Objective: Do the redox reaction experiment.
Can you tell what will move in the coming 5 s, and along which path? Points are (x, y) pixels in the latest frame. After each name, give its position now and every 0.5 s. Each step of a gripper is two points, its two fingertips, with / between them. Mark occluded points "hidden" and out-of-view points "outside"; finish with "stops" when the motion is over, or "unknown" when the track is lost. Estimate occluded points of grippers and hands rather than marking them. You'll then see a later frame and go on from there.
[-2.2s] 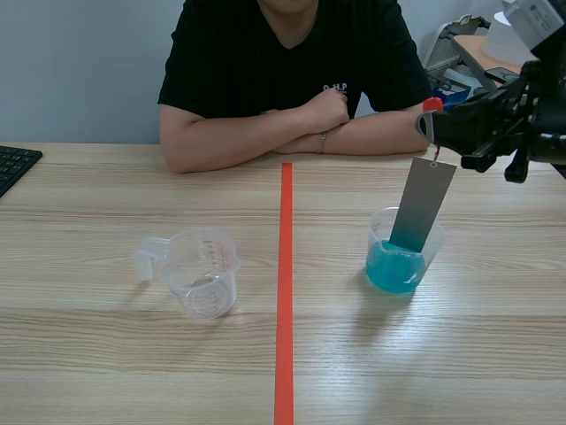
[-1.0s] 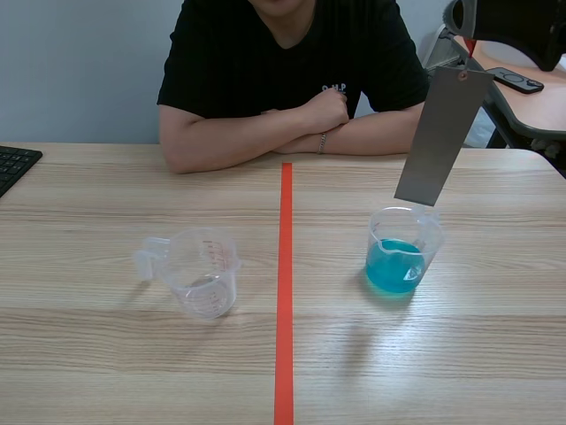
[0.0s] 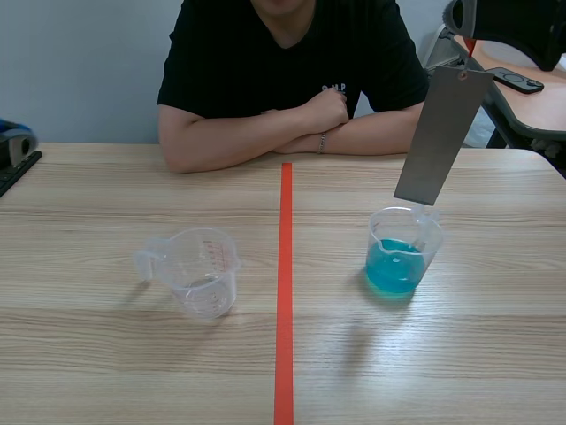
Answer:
robot's left gripper: (28, 144)/(28, 144) (182, 149)/(182, 149) (295, 162)/(295, 162) (359, 167)/(359, 167) (354, 154)/(354, 154) (386, 154)/(386, 154) (386, 154)/(386, 154) (378, 156)/(378, 156) (375, 153)/(375, 153) (183, 148)/(183, 148) outside

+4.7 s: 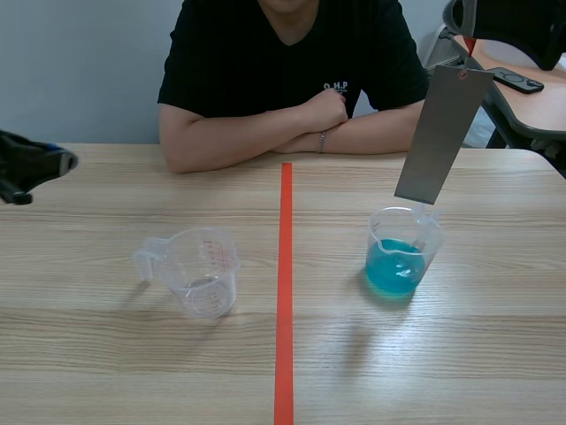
metal plate with red clip: (444, 124) (444, 124) (444, 124) (442, 117) (397, 98) (296, 113) (221, 131) (157, 148) (172, 178) (188, 209) (194, 231)
robot's left gripper: (82, 158)/(82, 158) outside outside outside outside stops
robot's right gripper: (459, 9)/(461, 8) (459, 9)/(461, 8) (459, 9)/(460, 8) (460, 1)/(462, 1) outside (286, 4)/(288, 3) (150, 37)/(152, 36) (99, 47)/(101, 46) (120, 88)/(122, 87) (150, 140)/(152, 139) (176, 170)/(178, 169)

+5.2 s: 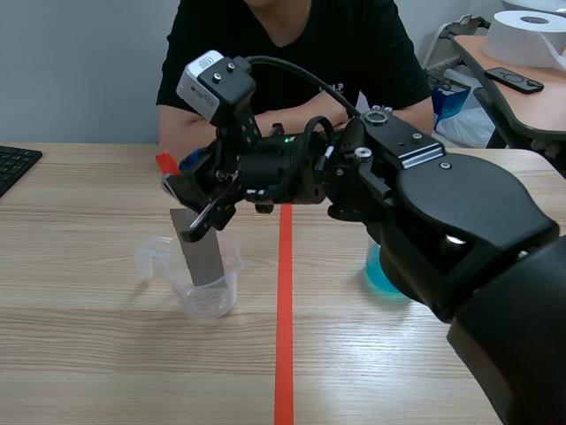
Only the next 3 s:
metal plate with red clip: (195, 236) (167, 275) stops
robot's right gripper: (171, 179)/(186, 166) (99, 226)/(158, 168) (84, 193)/(157, 143) (221, 195)/(292, 129) (326, 253)/(393, 185) (347, 295)/(416, 230) (351, 311)/(418, 244)

